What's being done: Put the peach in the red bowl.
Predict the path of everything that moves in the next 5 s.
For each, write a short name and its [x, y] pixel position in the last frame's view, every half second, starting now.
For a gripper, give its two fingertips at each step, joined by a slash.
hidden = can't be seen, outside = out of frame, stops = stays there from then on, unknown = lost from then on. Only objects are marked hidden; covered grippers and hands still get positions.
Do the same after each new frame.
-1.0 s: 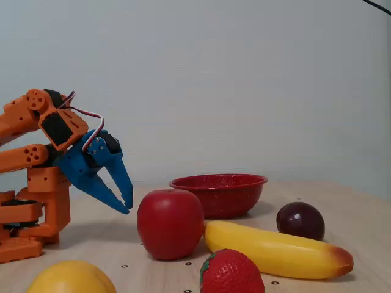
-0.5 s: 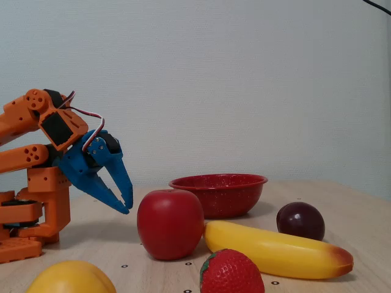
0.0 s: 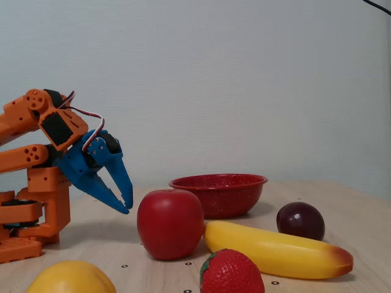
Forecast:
yellow-orange peach: [71, 286] [71, 286] [71, 286] [71, 286] [71, 286] [71, 286] [71, 286] [71, 286] [71, 286] [71, 286] [59, 286]
blue gripper: [127, 213]/[131, 208] [127, 213]/[131, 208] [127, 213]/[131, 208] [128, 213]/[131, 207] [121, 203]/[125, 198] [126, 180]/[133, 175] [97, 191]/[119, 188] [66, 223]/[113, 219] [35, 258]/[110, 253] [5, 292]/[107, 287] [6, 292]/[113, 291]

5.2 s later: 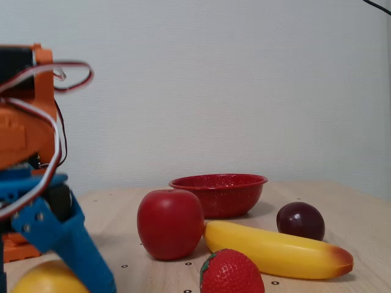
yellow-orange peach: [54, 286] [56, 286] [58, 286] [66, 227] [147, 155] [224, 110] [219, 171] [217, 193] stops
blue gripper: [6, 292]/[115, 292] [9, 292]/[119, 292] [11, 292]/[121, 292] [17, 250]/[121, 234] [115, 179]/[185, 156] [211, 129]/[248, 106] [205, 185]/[239, 175] [199, 197]/[246, 185] [173, 194]/[204, 184] [146, 191]/[162, 183] [129, 196]/[133, 190]

